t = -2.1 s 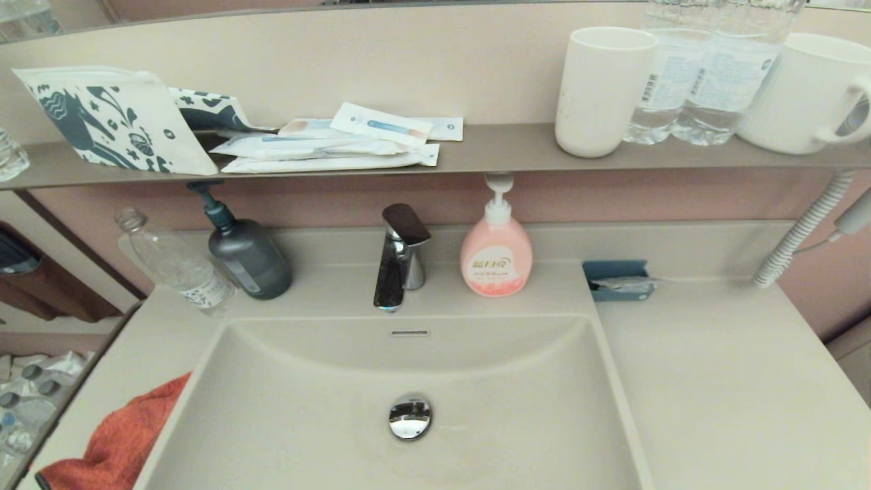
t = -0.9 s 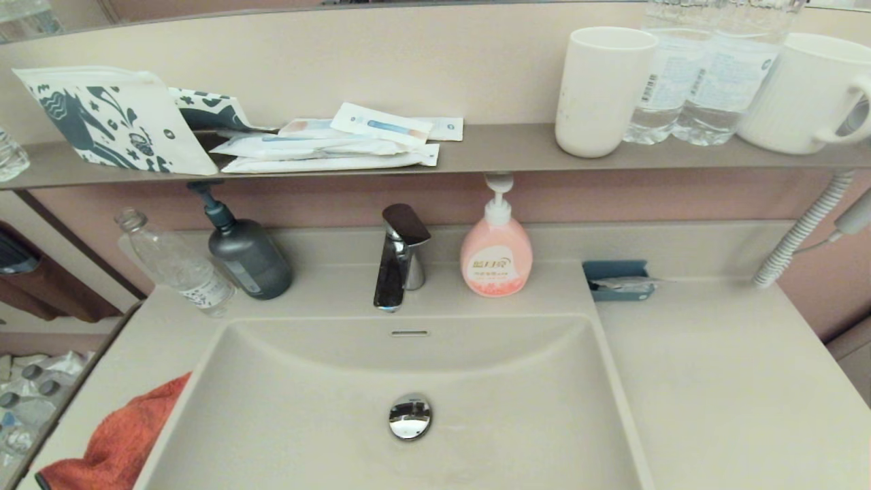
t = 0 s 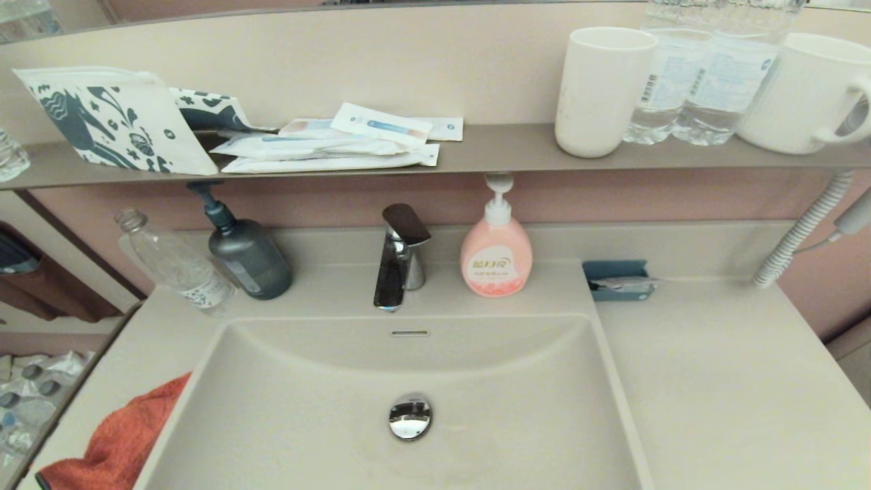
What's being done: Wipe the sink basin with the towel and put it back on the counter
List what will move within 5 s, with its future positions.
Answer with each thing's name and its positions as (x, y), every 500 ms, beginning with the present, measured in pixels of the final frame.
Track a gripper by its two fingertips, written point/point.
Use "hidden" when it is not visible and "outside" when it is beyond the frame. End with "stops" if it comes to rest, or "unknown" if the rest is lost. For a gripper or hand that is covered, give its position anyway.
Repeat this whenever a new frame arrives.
robot's right gripper: outside outside (653, 330)/(654, 330) (483, 309)/(484, 309) (443, 276)/(444, 275) (431, 255)/(432, 254) (432, 230)/(433, 230) (434, 210)/(435, 210) (426, 210)/(427, 210) (420, 195)/(422, 194) (410, 190)/(411, 189)

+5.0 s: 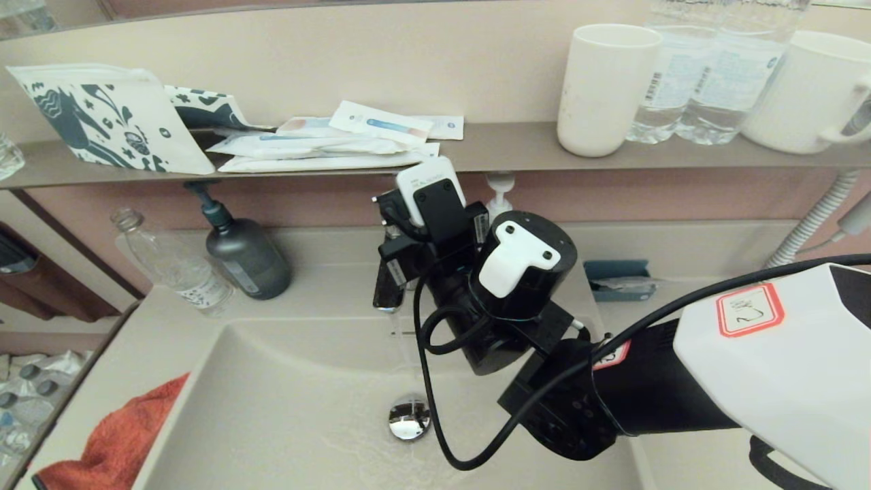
robot's right gripper: (410, 190)/(411, 189) (413, 201)/(414, 201) (414, 216)/(415, 216) (420, 230)/(421, 229) (471, 276)/(472, 275) (692, 269)/(693, 269) outside outside outside outside outside

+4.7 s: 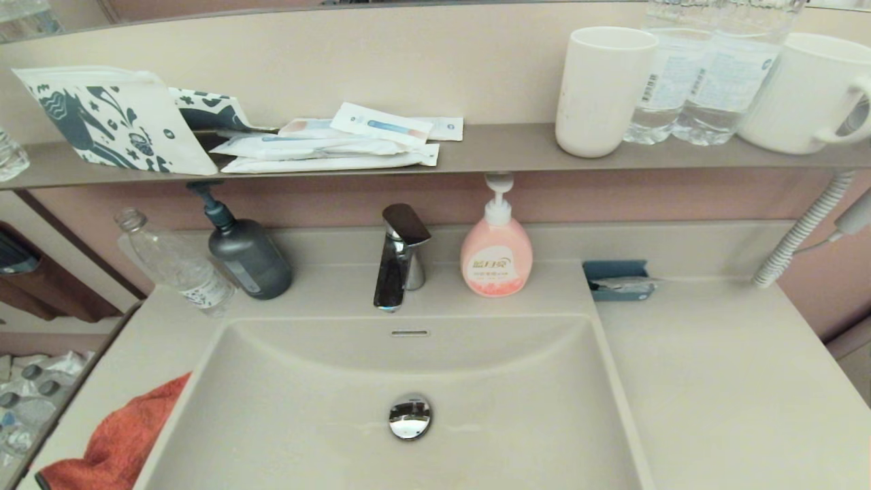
robot's left gripper: outside outside outside (60, 483)/(62, 483) (140, 412)/(141, 411) (134, 436)/(135, 435) (86, 441)/(118, 430) (65, 458)/(127, 431) (51, 451)/(120, 420) (67, 453)/(134, 421) (90, 449)/(124, 432)

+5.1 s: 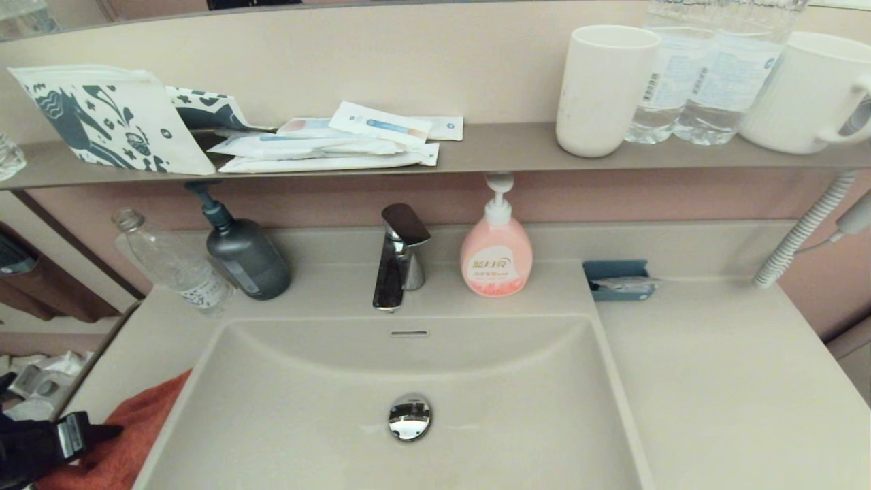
orange-red towel: (117, 445) (101, 439) (90, 437) (81, 435) (71, 433) (129, 452) (182, 470) (238, 461) (297, 460) (350, 482) (394, 486)
robot's left gripper: (95, 447)/(120, 435) (92, 429)/(94, 429) (70, 410)/(73, 409) (48, 403)/(50, 402) (27, 410)/(30, 409) (82, 433)/(84, 432) (144, 463)/(146, 463) (218, 439)/(220, 439) (285, 436)/(287, 435) (347, 472)/(349, 473) (408, 472)/(411, 472)

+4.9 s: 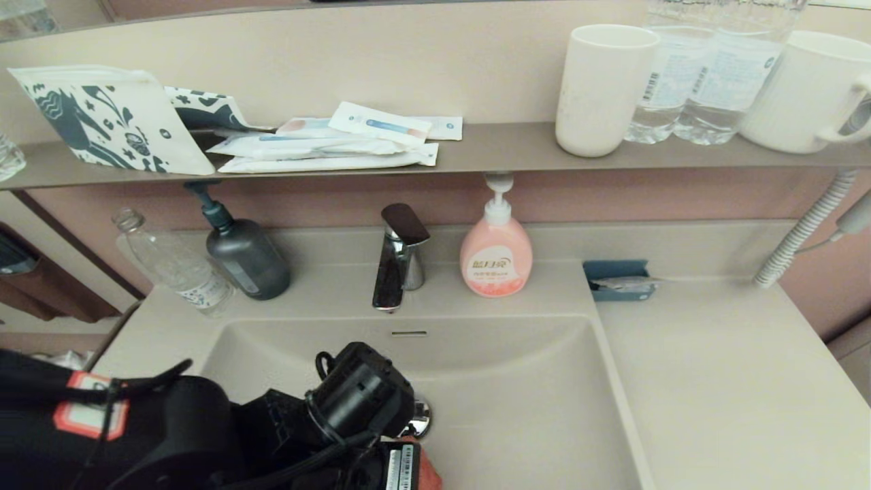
orange-red towel: (388, 486) (435, 489) (468, 489) (491, 489) (488, 489) (472, 489) (456, 489) (437, 489) (418, 488) (402, 482) (387, 476)
robot's left gripper: (400, 469)/(403, 470) outside outside outside outside outside outside outside outside outside (350, 488)/(352, 489)

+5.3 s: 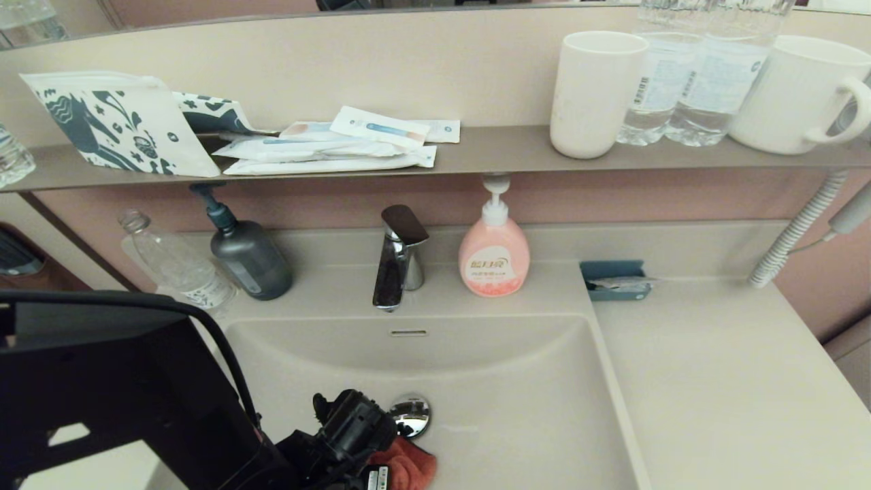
orange-red towel: (385, 475) (398, 481) (412, 487) (413, 489) (395, 485) (371, 479) (359, 466) (351, 451) (348, 431) (349, 410) (354, 410)
robot's left gripper: (348, 487)/(350, 487) (363, 488)/(365, 488) outside outside outside outside (316, 475)/(318, 475) (318, 445)/(319, 445) (309, 412)/(311, 412) (325, 383)/(327, 383) (344, 381)/(345, 381)

